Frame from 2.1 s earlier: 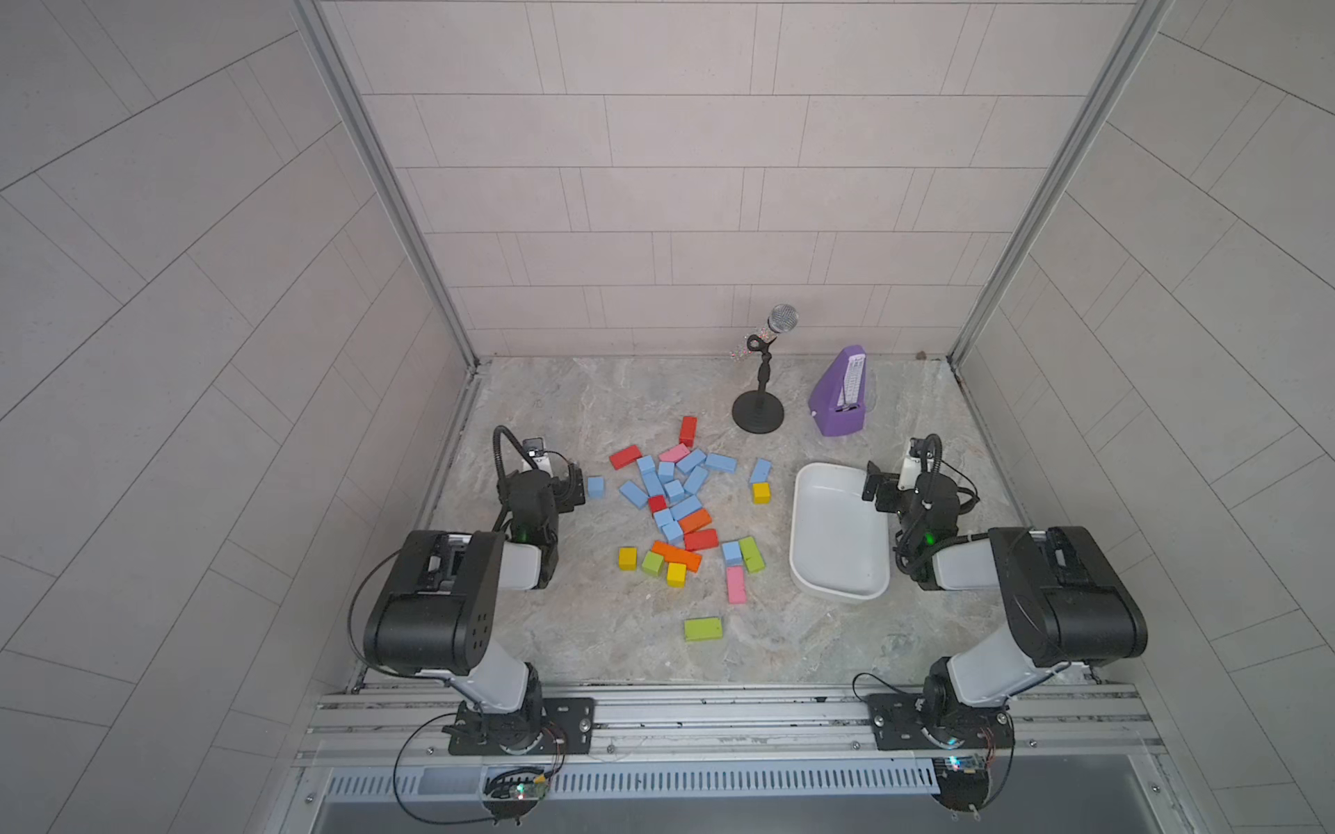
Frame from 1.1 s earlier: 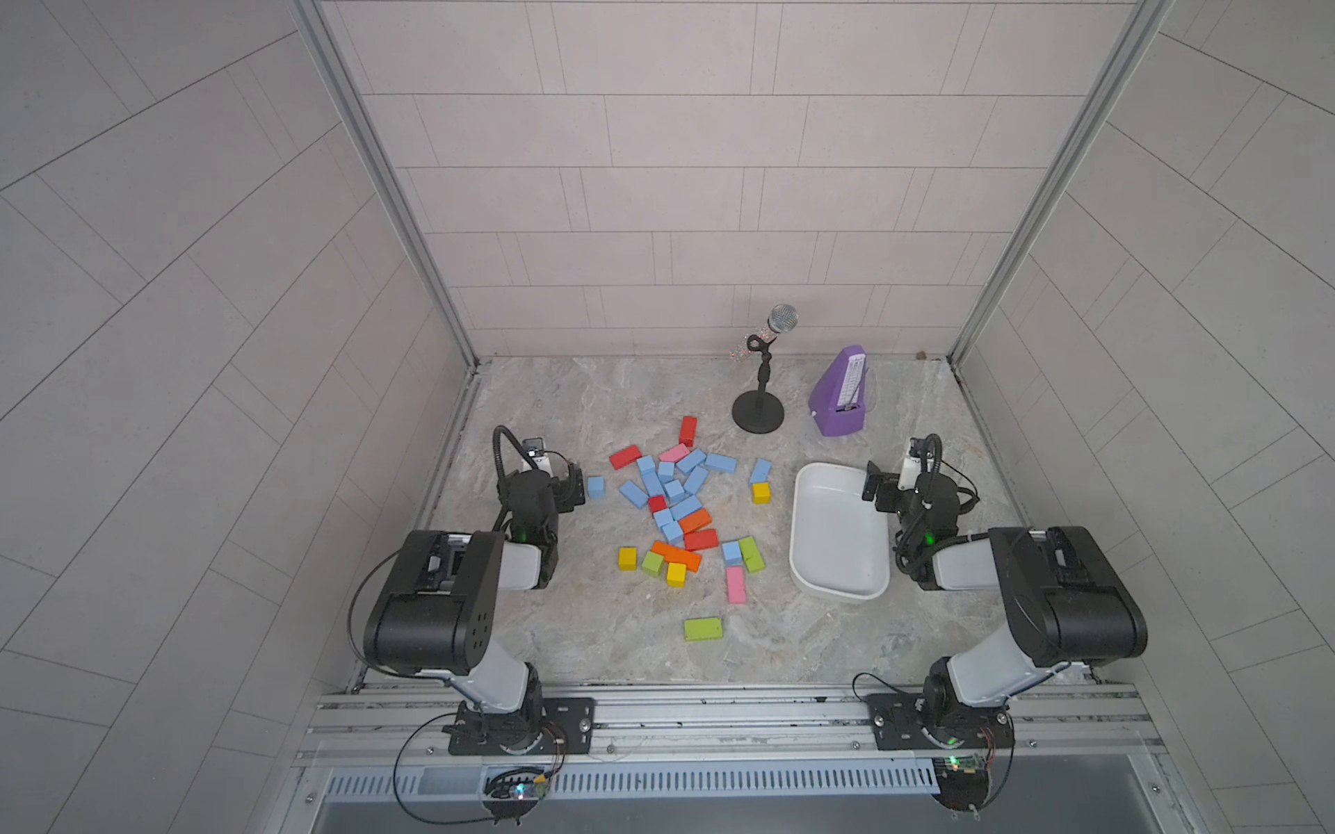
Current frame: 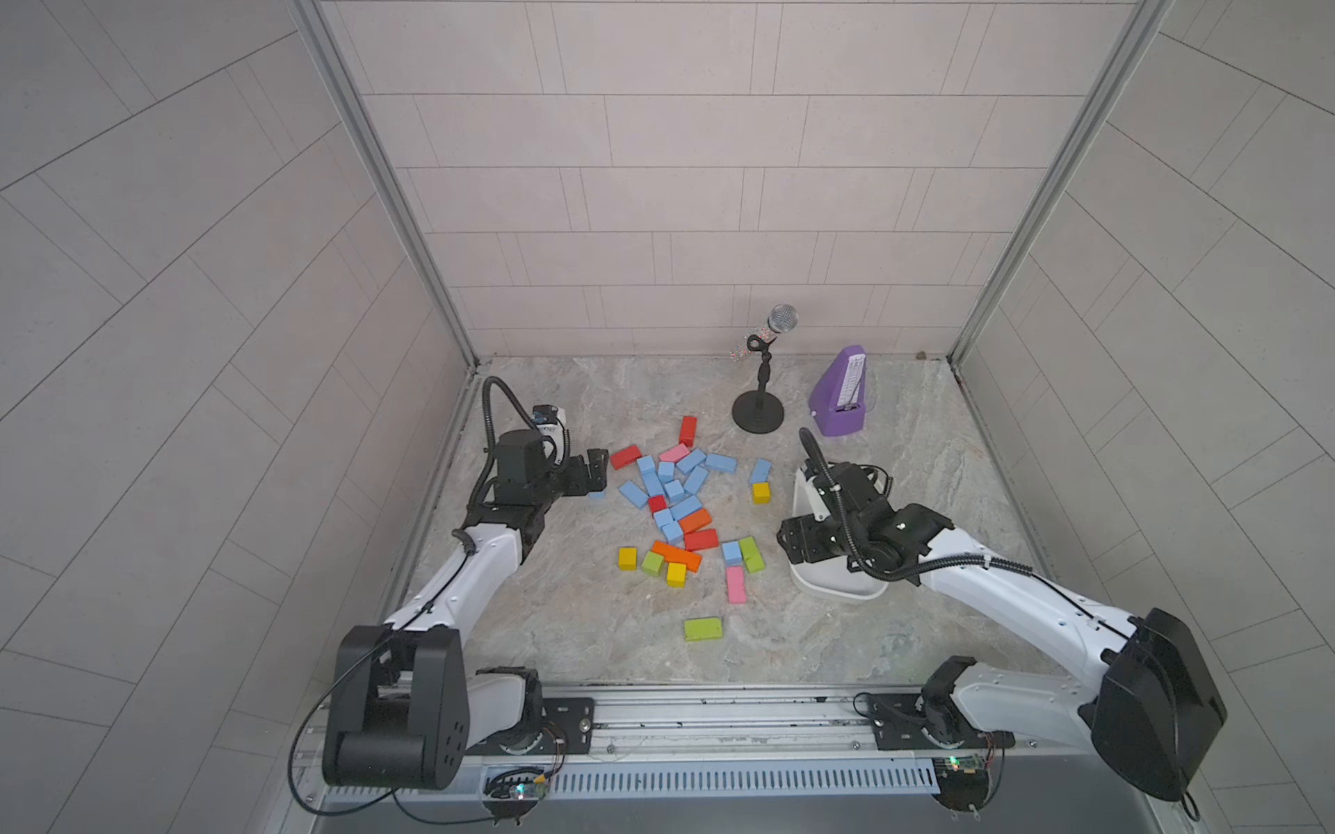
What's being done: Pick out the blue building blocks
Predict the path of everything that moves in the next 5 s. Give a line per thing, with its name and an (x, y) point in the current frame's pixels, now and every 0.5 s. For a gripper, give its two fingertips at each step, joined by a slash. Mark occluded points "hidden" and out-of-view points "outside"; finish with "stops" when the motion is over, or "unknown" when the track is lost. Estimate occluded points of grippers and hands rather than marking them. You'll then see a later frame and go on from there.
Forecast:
left gripper: (605, 455)/(605, 488) (611, 456)/(609, 492) (613, 457)/(611, 492) (615, 459)/(611, 495) (613, 464)/(610, 498) (615, 466)/(612, 499) (618, 468)/(613, 501) (620, 469)/(613, 502) (649, 482)/(640, 515) (667, 490)/(655, 523) (665, 488)/(653, 521)
right gripper: (780, 528)/(793, 561) (786, 571)/(797, 604) (797, 572)/(809, 608) (754, 497)/(766, 530) (731, 457)/(739, 486) (738, 451)/(745, 479) (739, 450)/(746, 479) (743, 455)/(749, 482) (749, 450)/(755, 480) (828, 517)/(837, 550) (816, 528)/(824, 561)

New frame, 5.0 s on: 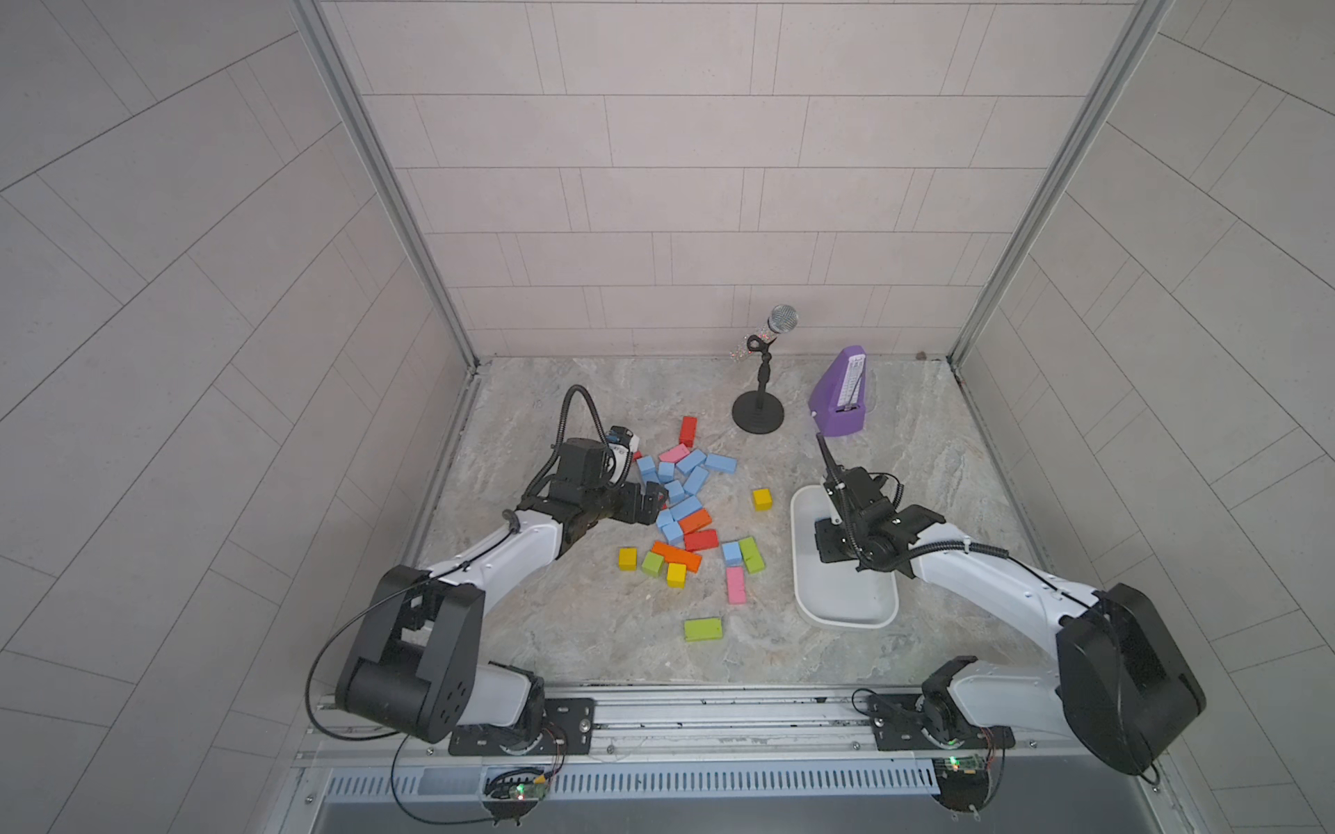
left gripper: (665, 488)/(653, 521) (657, 480)/(647, 515) (658, 480)/(648, 514) (659, 480)/(649, 513) (659, 481)/(649, 514) (654, 479)/(644, 512) (625, 463)/(622, 498) (609, 455)/(609, 490) (609, 458)/(609, 492) (609, 459)/(609, 494) (620, 467)/(613, 500)
right gripper: (816, 528)/(824, 561) (801, 519)/(809, 553) (815, 519)/(821, 553) (825, 519)/(829, 553) (820, 520)/(824, 554) (809, 517)/(815, 551) (778, 497)/(792, 532) (726, 482)/(743, 511) (706, 460)/(722, 487) (705, 448)/(718, 475) (715, 459)/(730, 484)

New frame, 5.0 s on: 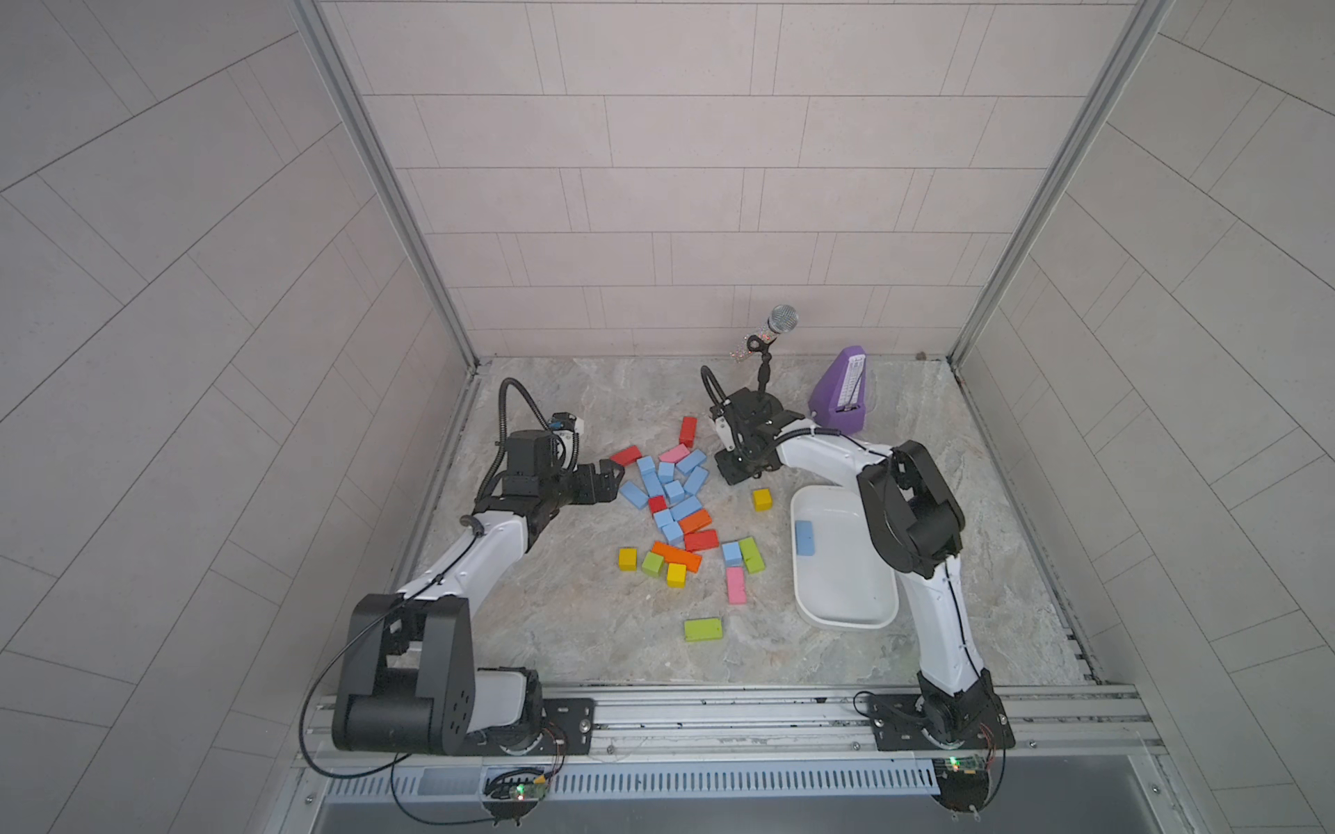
left gripper: (620, 467)/(613, 500) (657, 477)/(645, 513) (682, 498)/(661, 528) (678, 500)/(657, 530) (678, 499)/(657, 529) (678, 499)/(657, 528) (678, 498)/(657, 528) (677, 497)/(657, 527) (644, 473)/(635, 507) (607, 455)/(608, 488) (613, 455)/(611, 490)
right gripper: (715, 459)/(730, 484) (811, 471)/(820, 505) (833, 511)/(838, 544) (820, 513)/(824, 546) (814, 513)/(819, 545) (808, 513)/(814, 544) (807, 514)/(814, 545) (807, 516)/(815, 547) (769, 498)/(782, 530) (712, 505)/(731, 535) (705, 536)/(724, 565)

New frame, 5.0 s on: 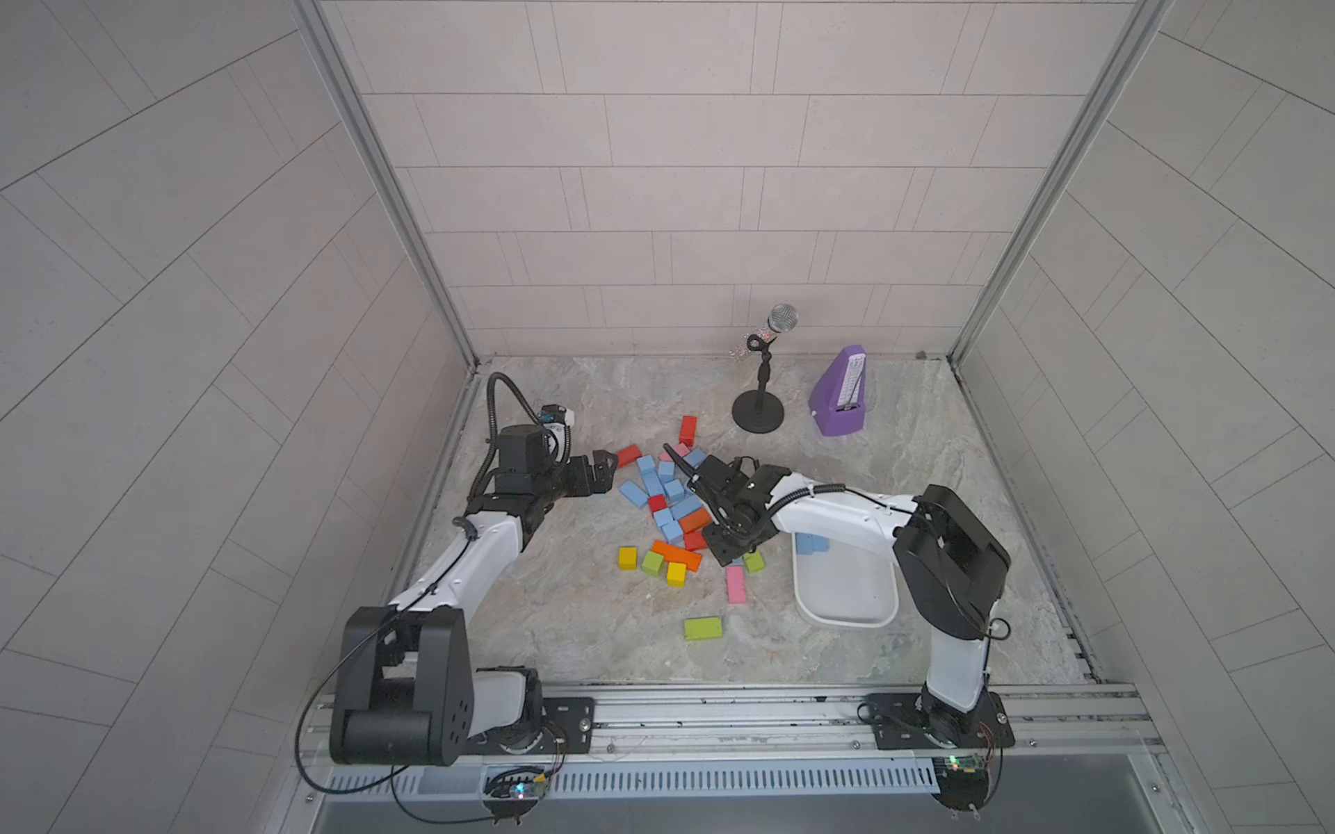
left gripper: (613, 455)/(611, 490) (619, 459)/(614, 494) (640, 469)/(628, 502) (674, 494)/(654, 525) (679, 501)/(658, 531) (679, 500)/(658, 530) (675, 497)/(656, 528) (657, 499)/(634, 527) (629, 507)/(599, 526) (612, 495)/(581, 505) (607, 489)/(575, 497)
right gripper: (705, 536)/(724, 565) (711, 532)/(729, 562) (730, 513)/(747, 546) (793, 496)/(804, 529) (819, 491)/(828, 524) (819, 491)/(827, 523) (815, 490)/(824, 522) (794, 498)/(809, 532) (762, 516)/(787, 551) (753, 526)/(786, 561) (748, 526)/(779, 561)

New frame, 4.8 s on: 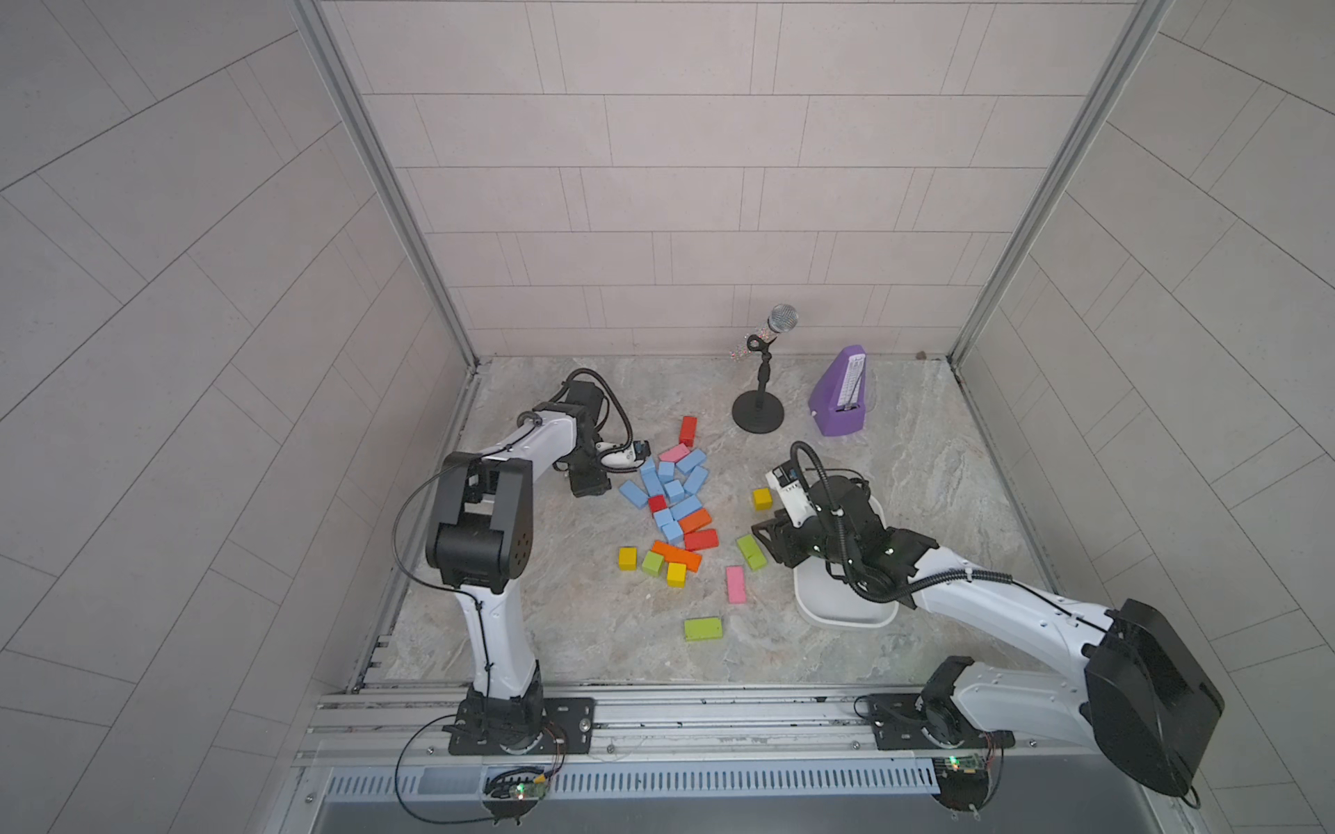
blue cube: hidden hidden hidden hidden hidden (734, 498) hidden hidden hidden (839, 538) (839, 538)
left gripper: (607, 488)/(576, 494) (607, 491)/(573, 501) (627, 515)/(590, 530) (667, 528)/(634, 550) (672, 523)/(634, 548) (678, 528)/(639, 551) (686, 515)/(650, 543) (690, 505)/(657, 536) (690, 505)/(657, 536) (690, 500)/(660, 533) (664, 476)/(651, 510)
right gripper: (753, 528)/(786, 563) (739, 525)/(769, 558) (707, 519)/(734, 547) (676, 517)/(693, 538) (678, 507)/(686, 532) (708, 498)/(725, 521) (787, 502)/(799, 531) (829, 514)/(837, 548) (823, 509)/(830, 542) (813, 498)/(821, 533) (745, 485)/(760, 519)

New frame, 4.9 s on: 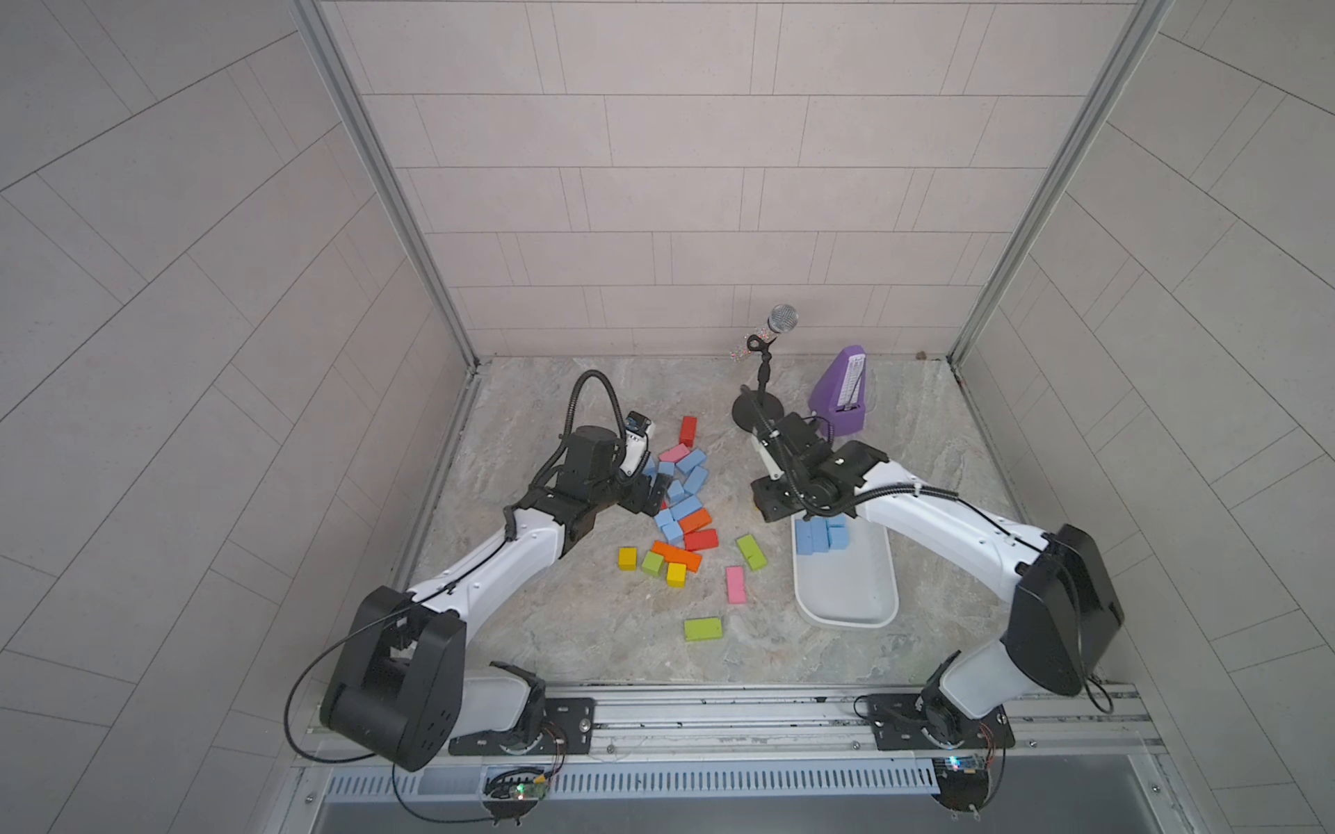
left gripper: (670, 480)/(655, 513) (629, 455)/(624, 491) (617, 446)/(615, 482) (619, 446)/(617, 482) (629, 455)/(622, 489) (670, 481)/(650, 514) (691, 500)/(666, 532) (693, 505)/(667, 536) (693, 505)/(667, 536) (688, 501)/(663, 532) (679, 493)/(653, 524)
right gripper: (753, 486)/(768, 521) (692, 478)/(708, 507) (674, 464)/(688, 493) (681, 463)/(695, 492) (694, 471)/(709, 498) (778, 476)/(788, 509) (840, 496)/(847, 531) (845, 509)/(853, 543) (840, 509)/(849, 542) stops

